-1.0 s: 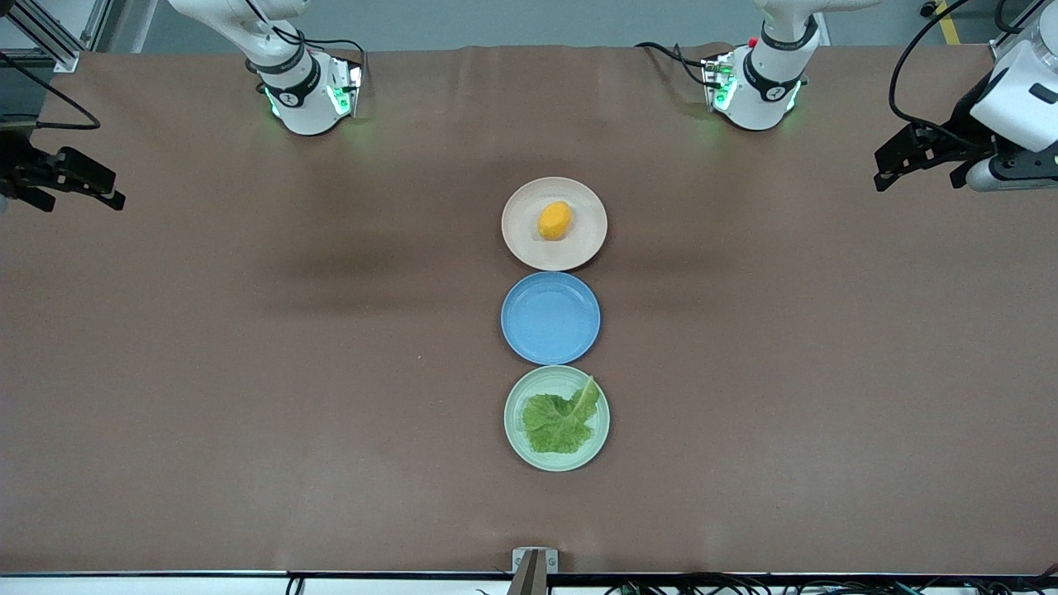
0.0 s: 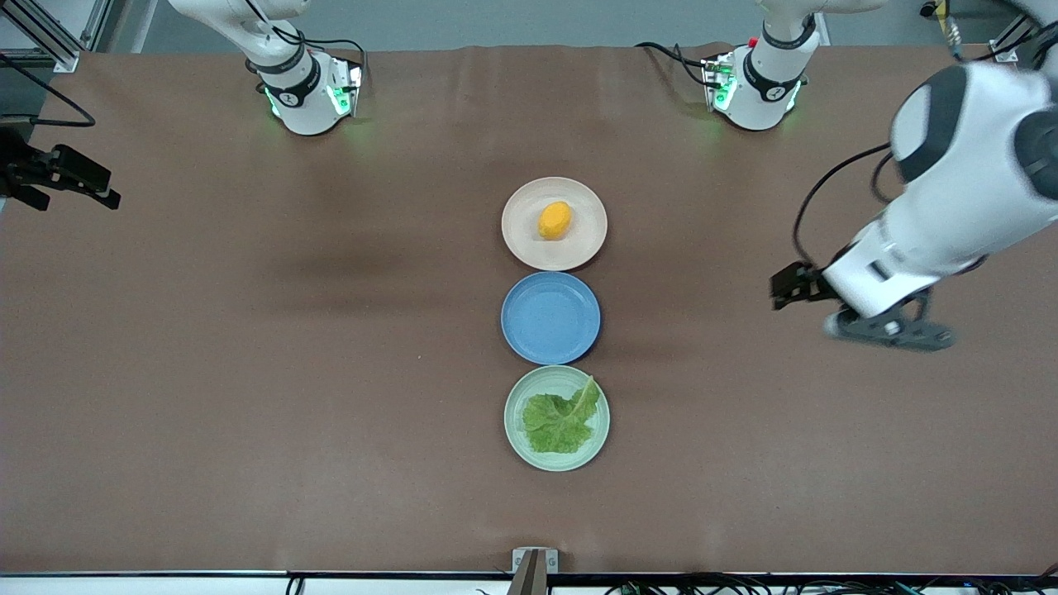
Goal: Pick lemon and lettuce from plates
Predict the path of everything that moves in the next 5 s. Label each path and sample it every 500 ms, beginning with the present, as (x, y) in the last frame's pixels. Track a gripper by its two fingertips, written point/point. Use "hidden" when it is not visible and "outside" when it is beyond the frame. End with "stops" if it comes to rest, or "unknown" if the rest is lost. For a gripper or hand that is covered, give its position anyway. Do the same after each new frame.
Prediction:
yellow lemon: (554, 220) (554, 220) (554, 220) (554, 220) (554, 220) (554, 220) (554, 220) (554, 221) (543, 235) (450, 297) (317, 337)
green lettuce leaf: (560, 420) (560, 420) (560, 420) (560, 420) (560, 420) (566, 429) (574, 441) (631, 448) (731, 412) (779, 387) (779, 382)
robot's left gripper: (784, 301)/(846, 309) (639, 353)/(690, 372) (584, 372)/(628, 393) (557, 393)/(591, 412) (562, 403)/(587, 419) (563, 403)/(583, 415) (571, 416)/(573, 417) (645, 433)/(647, 434) (758, 394)/(761, 395) (796, 366)/(805, 368) (790, 365)/(825, 372)
robot's right gripper: (51, 205)/(117, 203) (89, 255)/(148, 255) (160, 279)/(211, 287) (327, 259)/(375, 278) (466, 220)/(506, 240) (507, 213)/(544, 234) (528, 215)/(563, 235) (539, 212)/(571, 229) (537, 228)/(559, 239) (439, 293)/(467, 301) (310, 330)/(339, 333)

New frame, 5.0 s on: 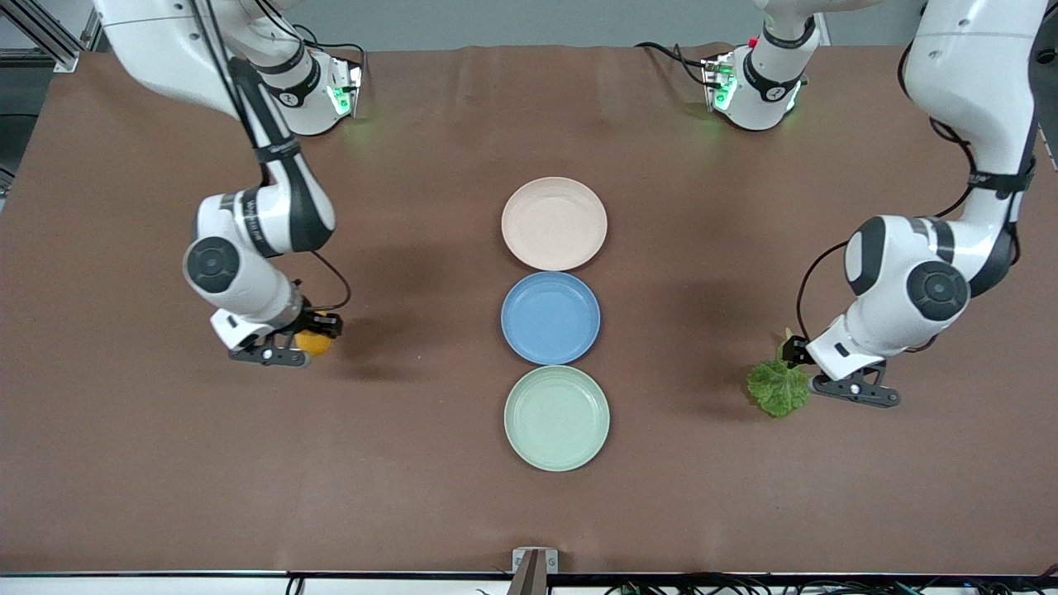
yellow lemon: (311, 339) (292, 338) stops
robot's left gripper: (792, 365)/(828, 372) (852, 329)/(914, 334) (879, 281)/(946, 285) (899, 222)/(970, 222) (905, 186)/(976, 184) (909, 179)/(980, 177) (916, 184)/(987, 181) stops
robot's right gripper: (305, 331)/(334, 334) (274, 332)/(302, 330) (280, 335)/(306, 333) (279, 337)/(309, 334) (243, 339)/(287, 335) (135, 316)/(188, 313) (68, 306)/(130, 304) (60, 286)/(122, 285) (43, 266)/(106, 264) (50, 254)/(114, 253) (58, 241)/(122, 241)

